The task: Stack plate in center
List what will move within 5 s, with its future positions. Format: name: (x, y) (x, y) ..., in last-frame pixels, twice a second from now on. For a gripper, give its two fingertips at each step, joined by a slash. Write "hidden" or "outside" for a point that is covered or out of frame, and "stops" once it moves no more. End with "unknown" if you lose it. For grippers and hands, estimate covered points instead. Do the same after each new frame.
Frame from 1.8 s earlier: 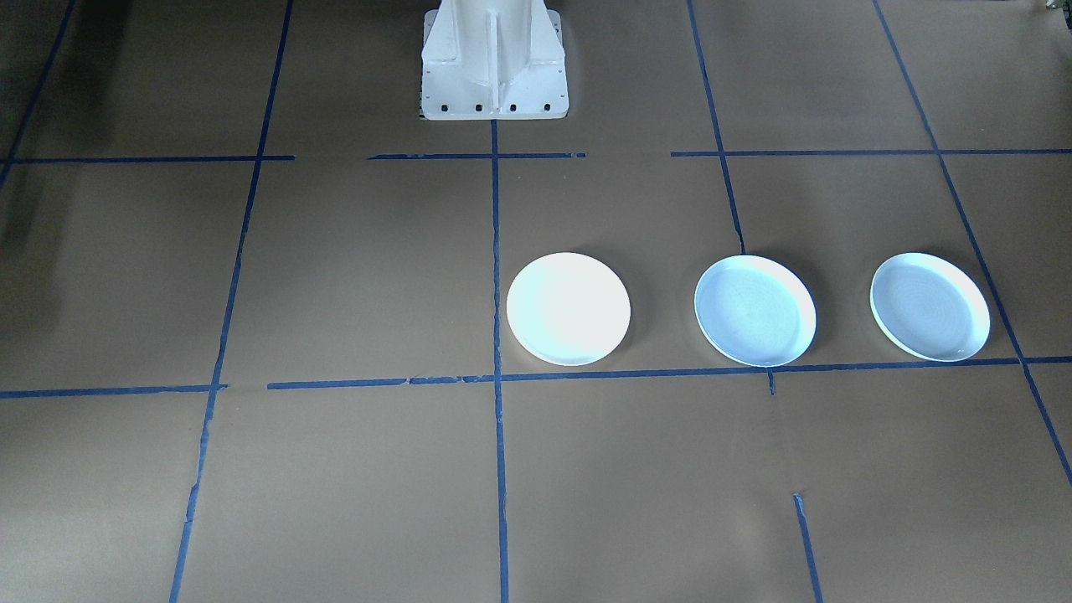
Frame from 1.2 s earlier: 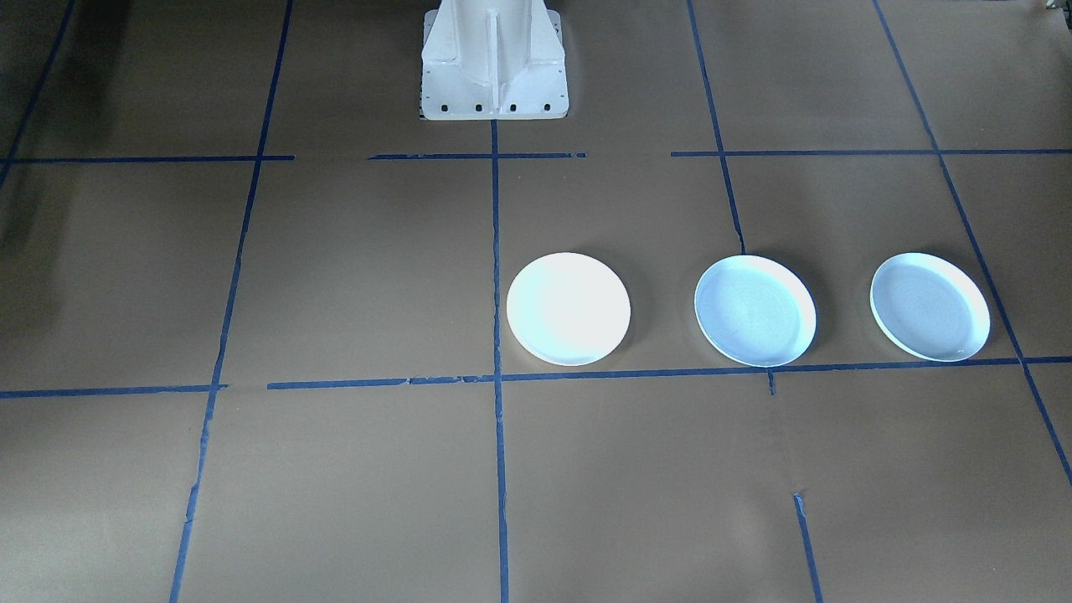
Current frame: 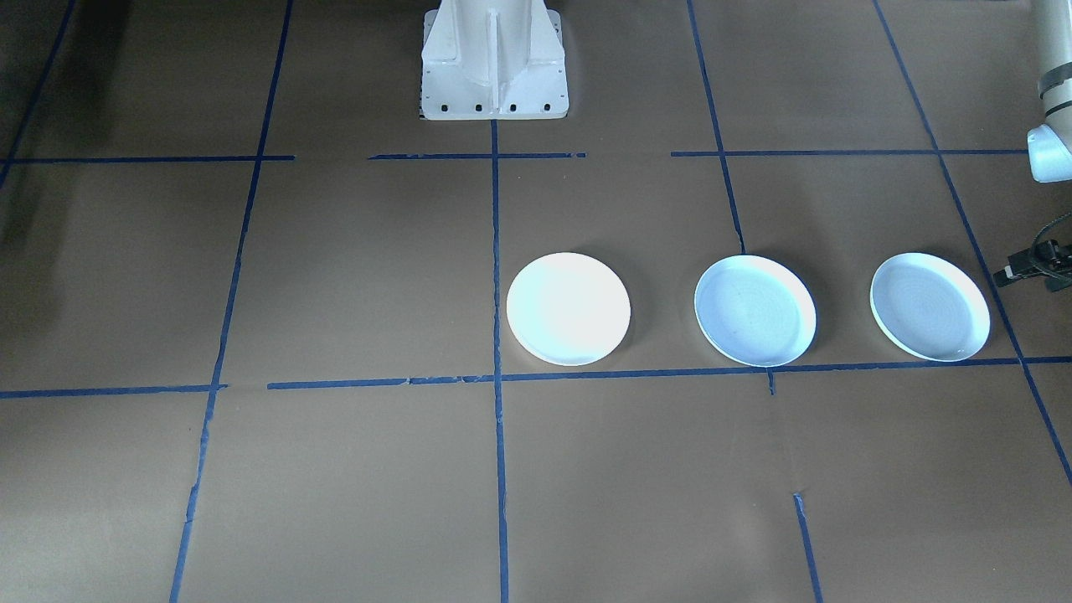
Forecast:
pale blue plate: (930, 307) (930, 307) (929, 306) (923, 303) (917, 299) (906, 298) (893, 297) (834, 305) (775, 313) (766, 315) (759, 316)
gripper: (995, 275)/(998, 285) (976, 287)/(979, 296) (958, 298)/(962, 306) (959, 296)/(962, 302) (960, 294)/(963, 298) (952, 294)/(956, 297) (940, 295)/(944, 298) (883, 301)/(886, 305) (825, 308)/(829, 312) (817, 309)/(820, 312) (809, 310)/(812, 313)

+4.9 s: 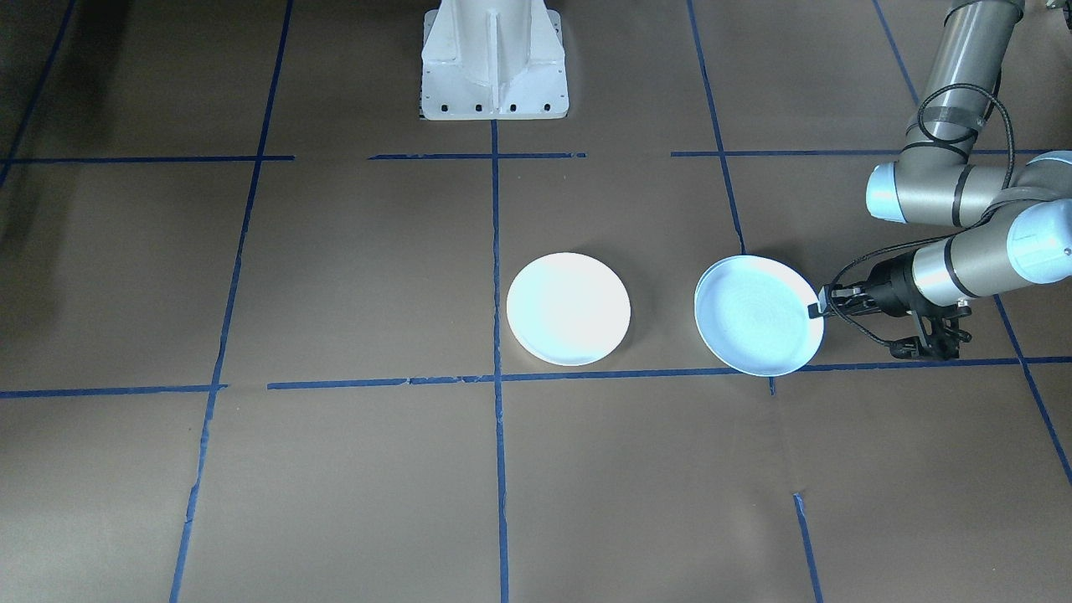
gripper: (809, 310)/(812, 313) (807, 307)/(811, 310) (810, 304)/(813, 307) (809, 298)/(813, 302) (800, 293)/(804, 298) (788, 287)/(792, 296) (755, 286)/(758, 296) (700, 290)/(704, 299) (646, 293)/(651, 302) (614, 296)/(618, 304) (605, 297)/(609, 306)

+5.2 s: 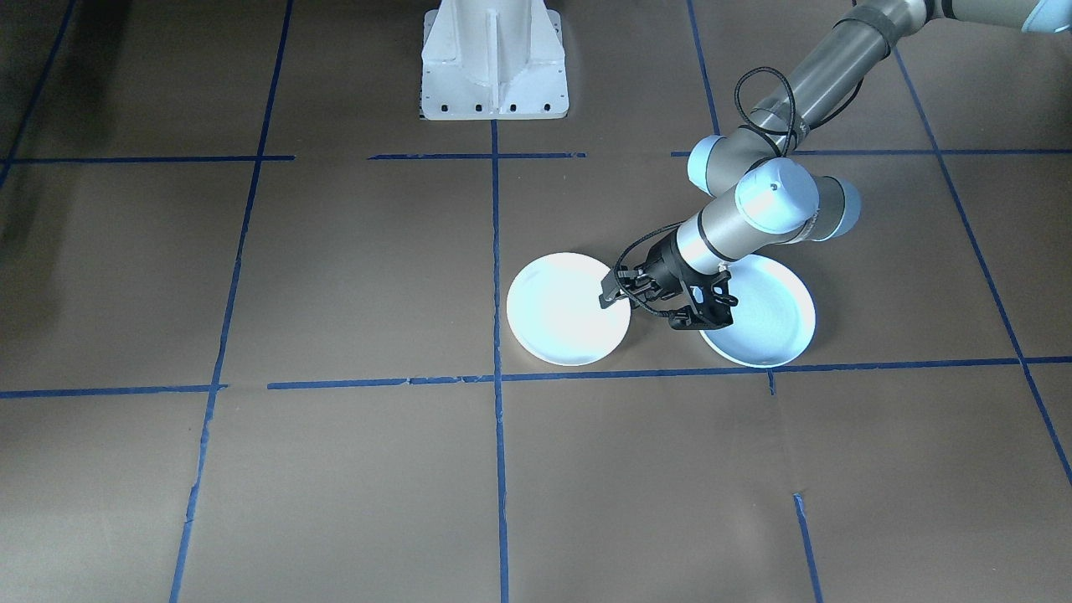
white plate: (568, 308) (566, 310) (588, 320) (613, 331) (637, 342) (702, 333) (730, 323) (747, 314) (759, 308) stops
gripper: (601, 298)/(605, 307) (606, 301)/(609, 305) (632, 309)/(636, 312) (661, 317)/(665, 321) (690, 326)/(693, 329) (754, 319)/(757, 322) (781, 310)/(784, 314) (797, 302)/(800, 305) (808, 296)/(812, 299) stops

